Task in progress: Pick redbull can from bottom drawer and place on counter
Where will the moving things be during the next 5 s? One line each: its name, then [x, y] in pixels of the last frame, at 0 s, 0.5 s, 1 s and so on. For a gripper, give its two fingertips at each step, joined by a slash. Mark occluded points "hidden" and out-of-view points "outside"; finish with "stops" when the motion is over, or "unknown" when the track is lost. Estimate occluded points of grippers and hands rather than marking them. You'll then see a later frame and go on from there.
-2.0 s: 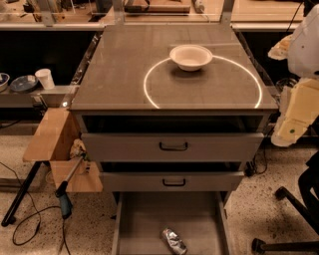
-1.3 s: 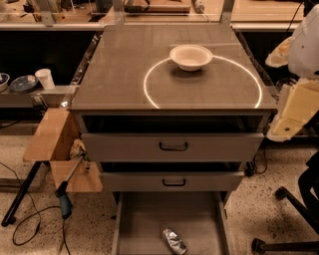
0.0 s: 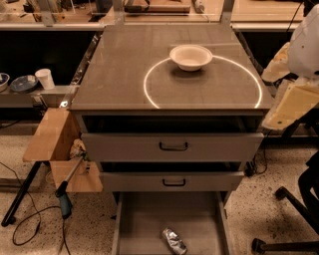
robot gripper: [269, 126]/[265, 78] [277, 138]/[269, 61] [279, 142]/[271, 55] [281, 147]/[276, 59] [279, 160]/[277, 73] [277, 178]/[274, 92] [274, 196]/[272, 111] [265, 213]/[263, 129] [259, 224]/[257, 140] [253, 230]/[252, 147] [242, 238]/[243, 156]

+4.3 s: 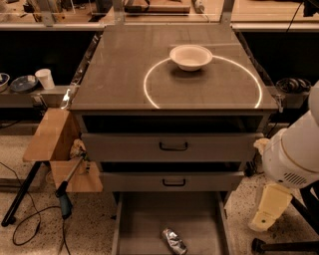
robot gripper: [257, 228]/[256, 144] [246, 236]/[246, 153] [235, 244]/[236, 162] [222, 250]/[222, 170] [216, 251]/[215, 172] [213, 250]/[214, 173] [210, 249]/[214, 175] [207, 248]/[213, 178] [204, 246]/[210, 178] [198, 240]/[204, 177] [196, 238]/[202, 176]

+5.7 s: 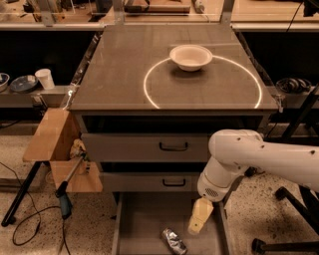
robot gripper: [192, 233]/[201, 175] [188, 224]/[199, 175] [186, 221]/[197, 174] [186, 224]/[197, 178] [185, 228]/[198, 182] [183, 231]/[198, 187] [181, 234]/[196, 190] [176, 242]/[190, 201] [174, 245]/[188, 204] [170, 248]/[185, 208] [165, 248]/[182, 209]

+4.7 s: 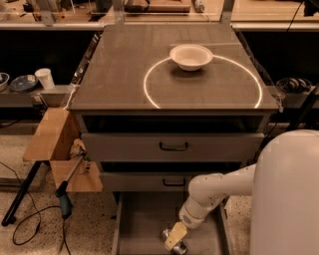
robot gripper: [168, 249]/[183, 209] [163, 247]/[181, 209] [160, 247]/[179, 210] [158, 249]/[179, 213] [153, 247]/[177, 215] [150, 244]/[176, 216] [151, 244]/[179, 217] [158, 243]/[188, 219] [161, 242]/[191, 219] [163, 242]/[194, 220] [165, 244]/[198, 227]

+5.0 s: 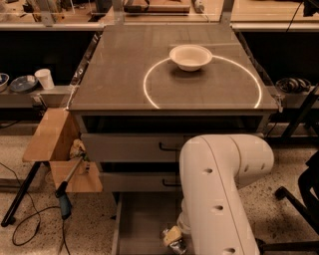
robot gripper: [165, 244]/[198, 227] [168, 245]/[200, 230] [168, 245]/[200, 231] [168, 246]/[200, 232] [167, 249]/[199, 235] [165, 252]/[196, 237] [162, 252]/[193, 236] [160, 252]/[191, 236] [161, 253]/[192, 237] [163, 253]/[191, 239] [168, 252]/[185, 242]

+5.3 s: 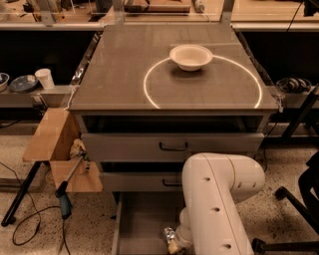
crushed silver Red Bull can: [174, 242] [174, 242] [173, 242] [174, 240] [175, 237] [176, 235] [176, 235] [176, 235] [175, 234] [175, 228] [174, 222]
robot gripper: [170, 251]/[181, 244] [170, 251]/[181, 244] [170, 251]/[180, 245] [171, 250]/[181, 243] [172, 249]/[182, 242] [172, 247]/[183, 240] [172, 247]/[183, 240] [173, 248]/[184, 241] [172, 247]/[182, 239] [172, 241]/[182, 233] [172, 235]/[181, 227]

